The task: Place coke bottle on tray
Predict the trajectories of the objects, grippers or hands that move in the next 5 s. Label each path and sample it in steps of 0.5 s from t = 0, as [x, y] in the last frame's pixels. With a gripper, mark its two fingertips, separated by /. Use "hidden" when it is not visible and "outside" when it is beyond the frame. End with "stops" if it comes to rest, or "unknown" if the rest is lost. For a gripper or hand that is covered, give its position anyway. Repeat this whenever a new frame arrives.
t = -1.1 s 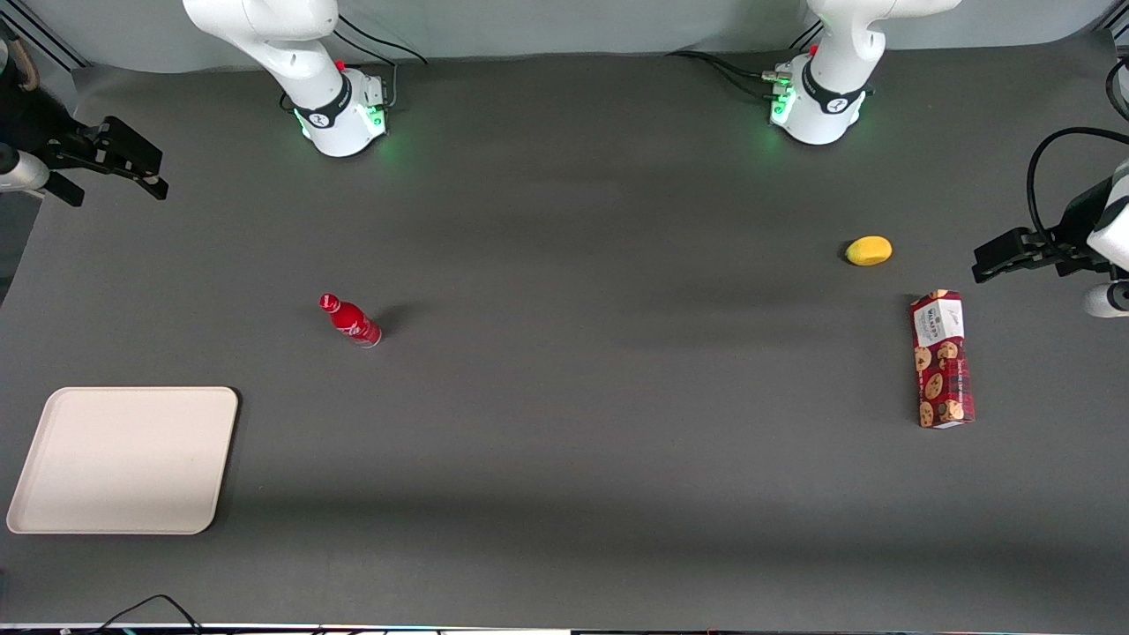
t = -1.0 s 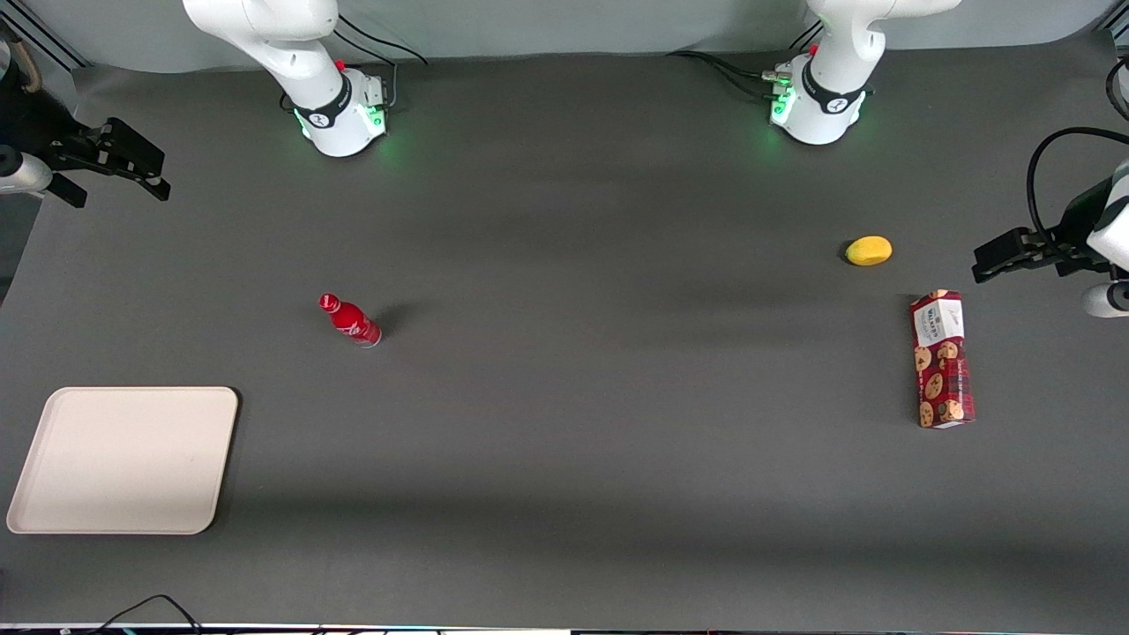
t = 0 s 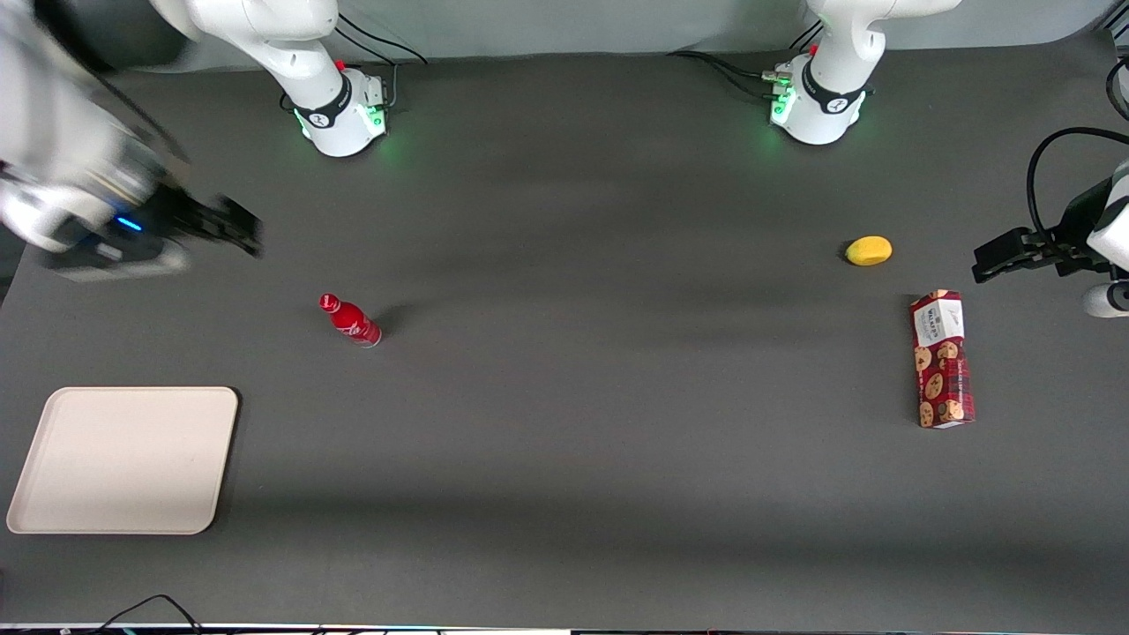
red coke bottle: [351, 321] [351, 321] [351, 321] [351, 321] [348, 324] [263, 303] [90, 301] [33, 359] [19, 415] [25, 419] [37, 425]
gripper: [184, 255]/[251, 248] [289, 319]/[341, 313] [303, 320]/[352, 316] [317, 314]/[344, 313] [321, 316]/[337, 314] [224, 293]/[244, 289] [15, 285]/[40, 274] outside outside outside outside/[8, 414]

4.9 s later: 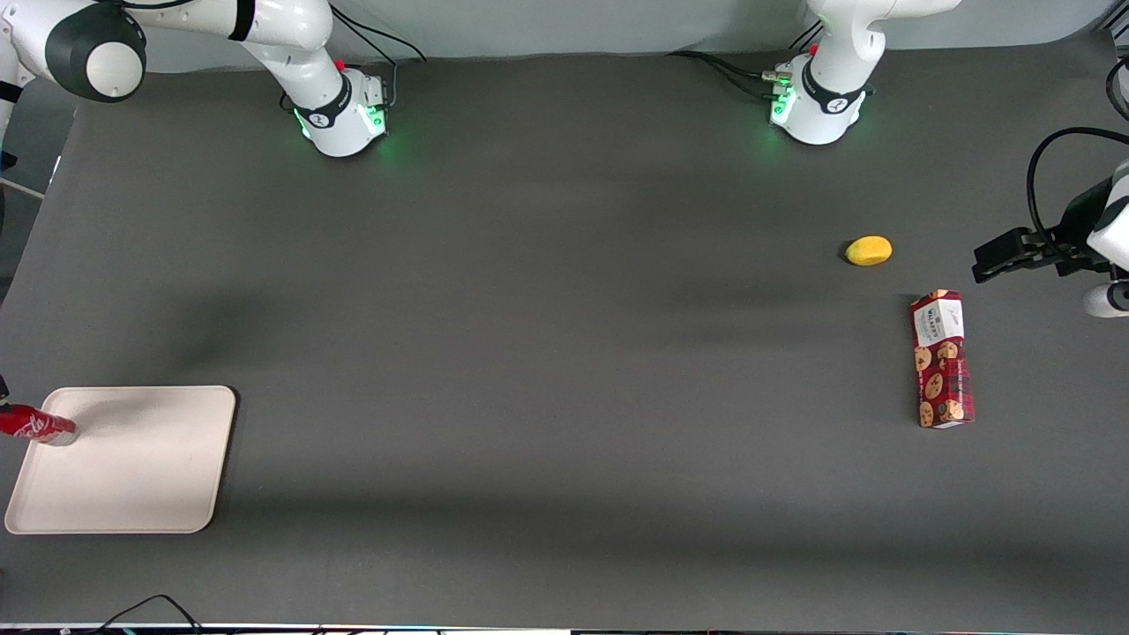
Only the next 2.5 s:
gripper: outside/[6, 413] outside/[19, 407] outside/[30, 393] outside/[35, 346] [56, 256]/[129, 230] unknown

